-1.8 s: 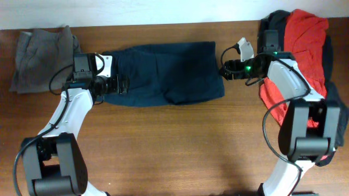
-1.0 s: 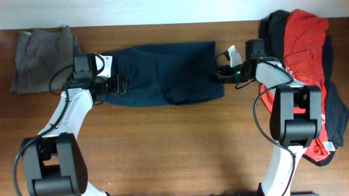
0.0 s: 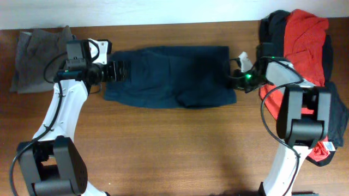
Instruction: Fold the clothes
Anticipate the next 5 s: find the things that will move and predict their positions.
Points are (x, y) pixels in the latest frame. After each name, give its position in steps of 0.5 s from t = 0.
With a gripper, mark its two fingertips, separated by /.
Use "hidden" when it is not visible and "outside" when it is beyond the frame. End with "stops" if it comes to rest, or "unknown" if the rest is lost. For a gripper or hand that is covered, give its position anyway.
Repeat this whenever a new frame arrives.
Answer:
navy blue shorts: (172, 77) (178, 78) (178, 78) (178, 78) (178, 78) (178, 78) (176, 79) (164, 80) (173, 78) (186, 74) (194, 76)
robot's left gripper: (106, 67)/(128, 66) (109, 68)/(130, 67) (108, 76)/(128, 74) (104, 75)/(125, 72) (109, 82)/(127, 80) (118, 80)/(131, 78) (128, 80)/(128, 80) (109, 81)/(110, 81) (136, 68)/(137, 68) (174, 61)/(174, 62) (193, 65)/(198, 68)
robot's right gripper: (229, 86)/(229, 86) (234, 61)/(241, 62) (232, 70)/(232, 70) (231, 79)/(231, 79) (231, 79)/(231, 79) (231, 79)/(231, 79) (231, 80)/(231, 80) (214, 82)/(214, 82) (213, 82)/(213, 82) stops

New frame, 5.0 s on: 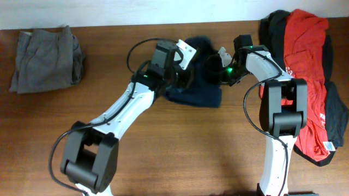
navy blue shorts: (194, 76) (193, 77) (193, 77) (193, 77) (191, 76) (188, 74) (197, 59) (200, 55) (200, 55) (198, 55) (179, 57)
robot's left gripper: (193, 65)/(198, 68) (192, 63)/(199, 67) (149, 38)/(160, 40) (144, 45)/(154, 47) (143, 46)/(154, 48) (143, 47)/(154, 49) (143, 47)/(154, 49) (143, 49)/(153, 51) (143, 49)/(153, 51) (143, 49)/(153, 51) (135, 50)/(146, 52)
robot's right gripper: (211, 83)/(211, 83) (233, 49)/(235, 49) (228, 58)/(240, 60) (210, 77)/(222, 79) (207, 77)/(219, 79) (209, 71)/(209, 71) (211, 38)/(212, 38) (214, 45)/(236, 48) (222, 53)/(241, 54) (221, 63)/(224, 63) (186, 78)/(188, 78)

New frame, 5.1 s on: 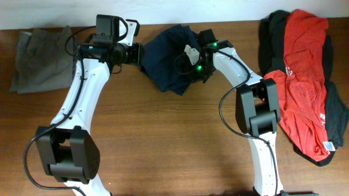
navy blue shorts: (176, 58) (176, 58) (176, 58) (176, 58) (170, 54) (156, 55) (132, 50) (103, 40) (67, 34) (49, 33) (37, 35)
robot's left gripper: (133, 50)/(144, 51) (128, 42)/(143, 46) (174, 57)/(189, 73) (193, 69)/(205, 87) (184, 57)/(198, 73) (169, 64)/(170, 65) (124, 17)/(124, 17) (87, 12)/(88, 12) outside (13, 0)/(14, 0) outside
robot's right gripper: (186, 80)/(188, 79) (185, 66)/(195, 63) (243, 37)/(261, 41) (250, 38)/(269, 43) (250, 38)/(269, 44) (250, 38)/(269, 44) (249, 38)/(267, 44) (241, 39)/(259, 43) (238, 39)/(257, 44) stops

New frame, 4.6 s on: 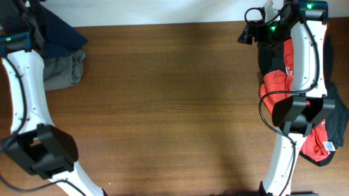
navy blue shorts: (46, 33) (35, 35) (24, 38) (20, 42) (27, 50) (34, 57) (37, 62) (38, 66) stops
robot's left gripper: (20, 3)/(21, 3) outside outside (4, 11)/(5, 11) (49, 25)/(50, 25) (55, 53)/(65, 48) (37, 31)/(47, 27) (38, 64)/(49, 61) (8, 105)/(19, 96) (28, 85)/(38, 78) (27, 57)/(41, 50)
robot's right gripper: (238, 41)/(257, 45) (238, 41)/(257, 45) (232, 46)/(250, 49) stops

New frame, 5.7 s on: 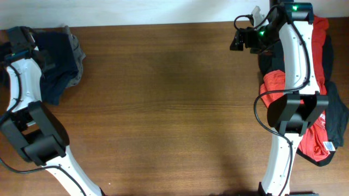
robot's left gripper: (39, 66)/(39, 66) (23, 85)/(23, 85) (22, 112)/(23, 112) (27, 105)/(41, 95) (77, 53)/(96, 52) (138, 45)/(161, 54) (121, 47)/(147, 45) stops
robot's right gripper: (231, 48)/(250, 51) (231, 48)/(250, 51) (231, 48)/(250, 51) (230, 47)/(251, 51) (234, 27)/(257, 22) (242, 20)/(269, 12) (245, 19)/(272, 11) (264, 69)/(305, 40) (238, 109)/(269, 93) (238, 121)/(266, 114) (238, 121)/(266, 115)

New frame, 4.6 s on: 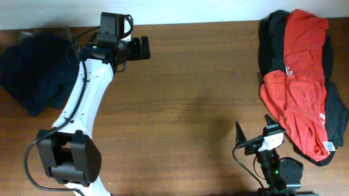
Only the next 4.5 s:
robot's left gripper: (122, 48)/(148, 45) (122, 48)/(148, 45) (118, 49)/(145, 46) (76, 56)/(110, 49) (70, 115)/(96, 104) (84, 118)/(113, 116) (87, 125)/(116, 124) stops

